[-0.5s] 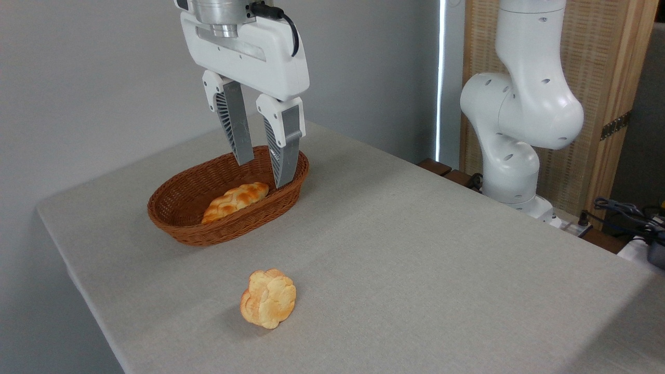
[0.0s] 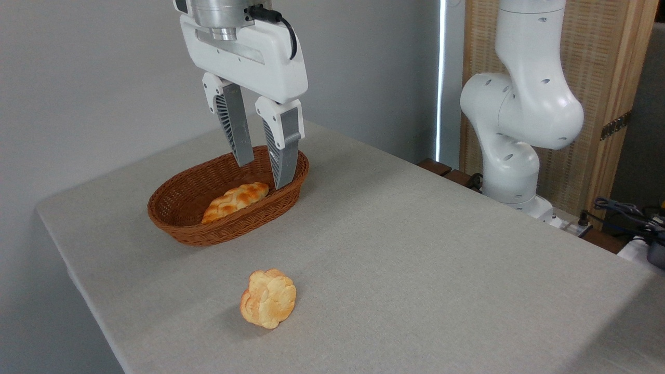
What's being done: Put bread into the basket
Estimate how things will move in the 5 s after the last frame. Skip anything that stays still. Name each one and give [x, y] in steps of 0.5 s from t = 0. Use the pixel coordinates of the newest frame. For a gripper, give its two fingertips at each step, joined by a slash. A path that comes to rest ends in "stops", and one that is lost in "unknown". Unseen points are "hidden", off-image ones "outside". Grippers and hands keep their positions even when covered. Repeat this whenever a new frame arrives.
round bread roll: [268, 298] [268, 298] [268, 298] [268, 298] [267, 297] [267, 297] [264, 295] [237, 237] [220, 166] [214, 182] [212, 189]
robot gripper: [246, 164]/[283, 186] [252, 209]/[287, 233] [259, 255]/[291, 279] [258, 271]/[285, 293] [256, 279]/[277, 297] [255, 288]/[269, 302] [253, 285]/[265, 299] [227, 228]/[238, 240] [211, 159]/[221, 169] [206, 149]/[228, 165] [217, 183]/[243, 202]

